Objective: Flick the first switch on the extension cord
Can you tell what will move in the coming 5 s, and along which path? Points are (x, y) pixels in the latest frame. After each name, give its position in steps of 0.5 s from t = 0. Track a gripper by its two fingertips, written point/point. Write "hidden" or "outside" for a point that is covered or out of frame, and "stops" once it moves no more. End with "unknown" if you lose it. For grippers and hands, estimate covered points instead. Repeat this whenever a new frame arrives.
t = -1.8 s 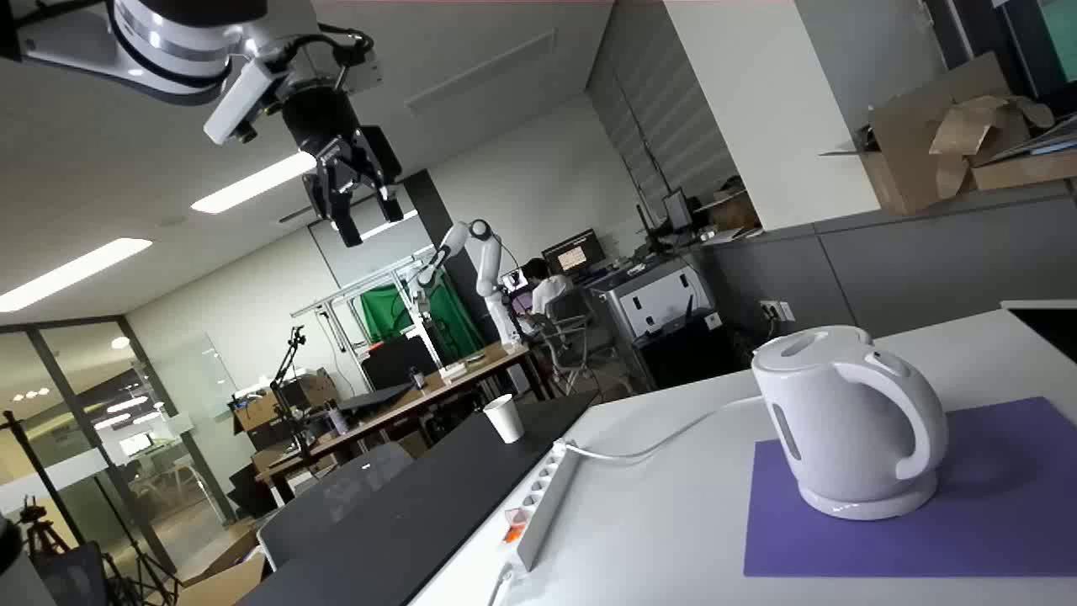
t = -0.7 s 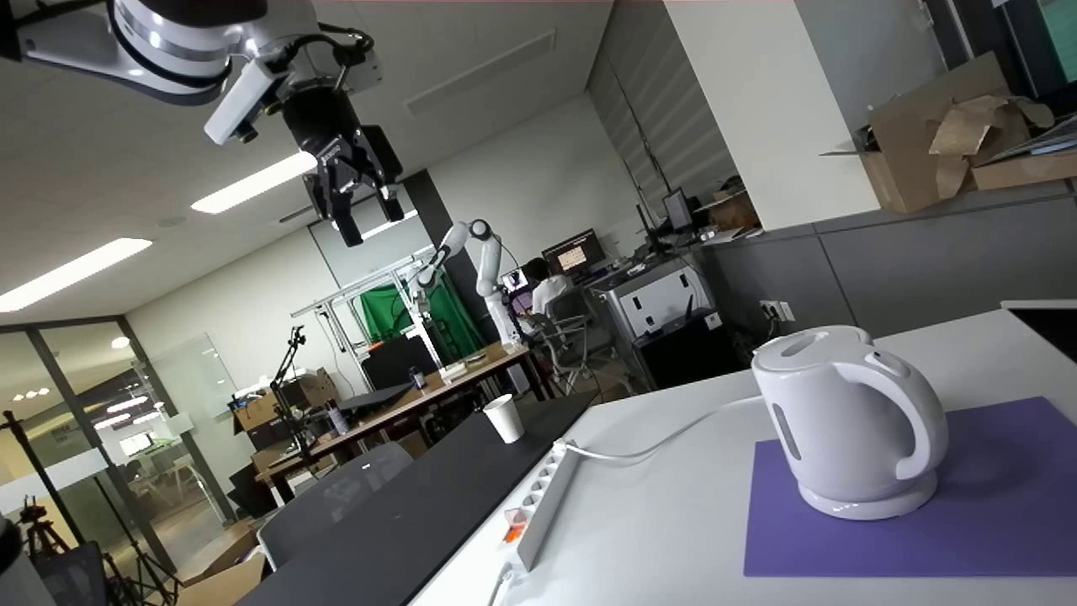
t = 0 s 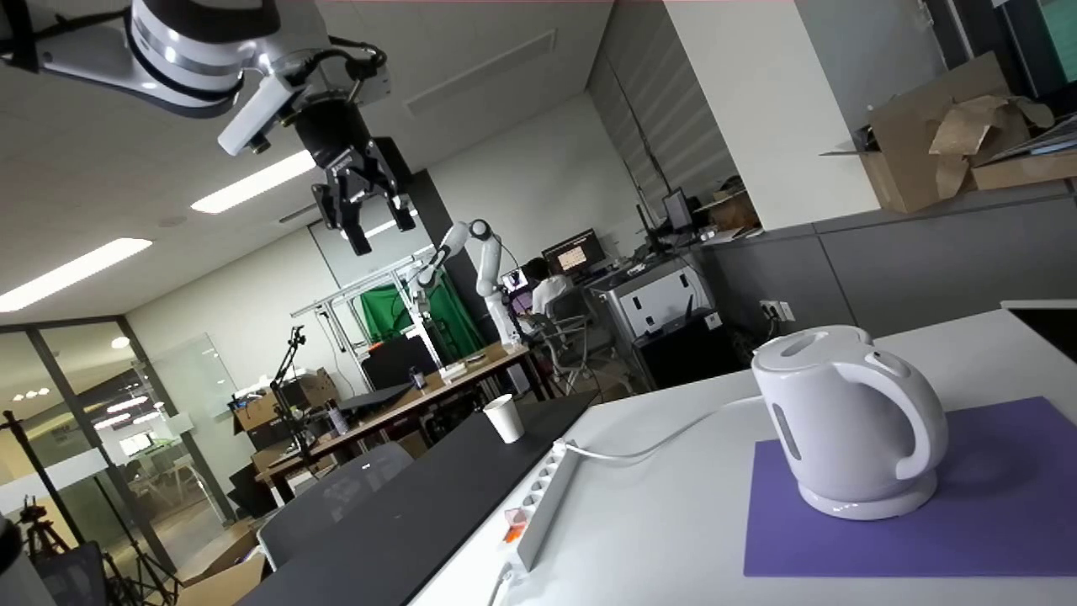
gripper: (409, 229)/(368, 252) (427, 296)/(396, 307) (434, 339)/(429, 340) (445, 366)/(444, 366) (448, 372)/(448, 372) (448, 372)/(448, 372) (453, 385)/(452, 385) (466, 440)/(466, 440) (462, 488)/(461, 488) (463, 501)/(463, 501) (468, 504)/(467, 503)

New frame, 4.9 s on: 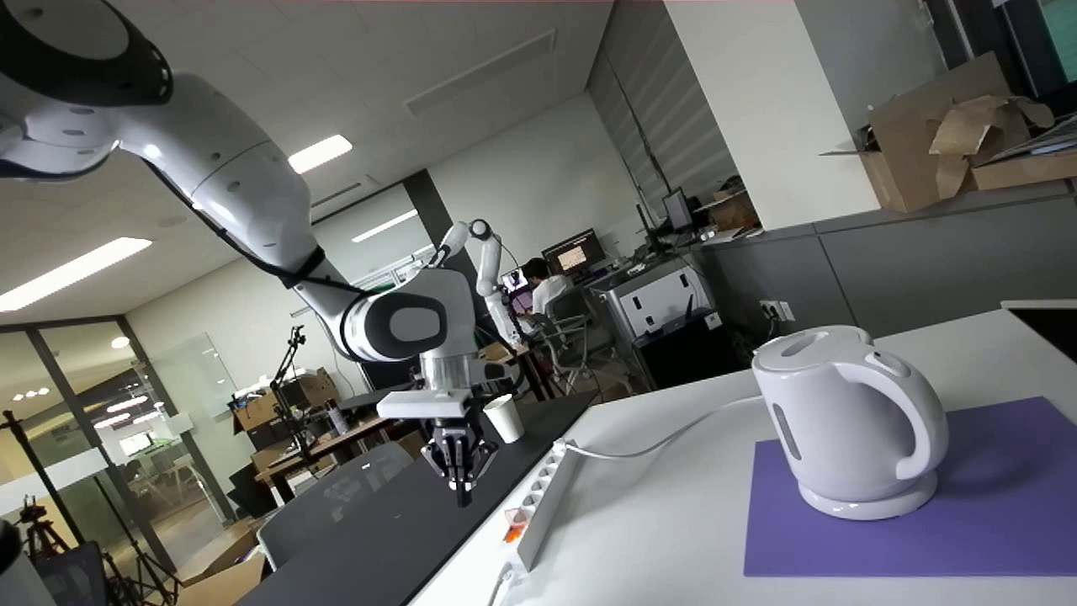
gripper: (466, 504)/(466, 503) (473, 504)/(473, 504) (475, 507)/(475, 507) (486, 529)/(486, 529) (502, 530)/(501, 530) stops

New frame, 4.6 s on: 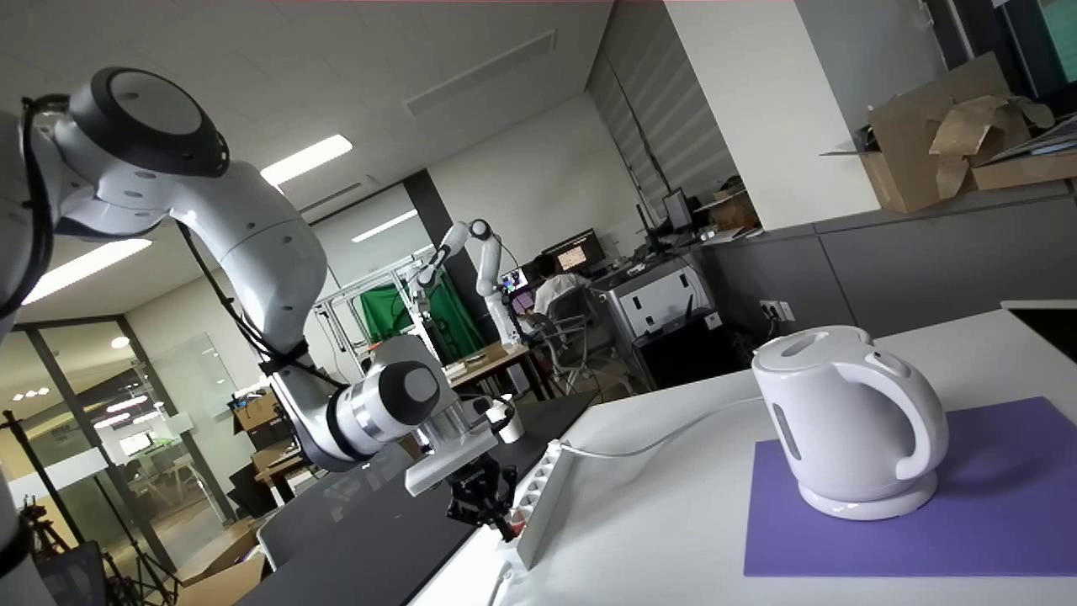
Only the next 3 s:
gripper: (510, 534)/(510, 535) (508, 529)/(507, 529) (496, 491)/(495, 491) (471, 464)/(471, 464) (467, 453)/(447, 466) (468, 442)/(420, 466) (476, 430)/(425, 455)

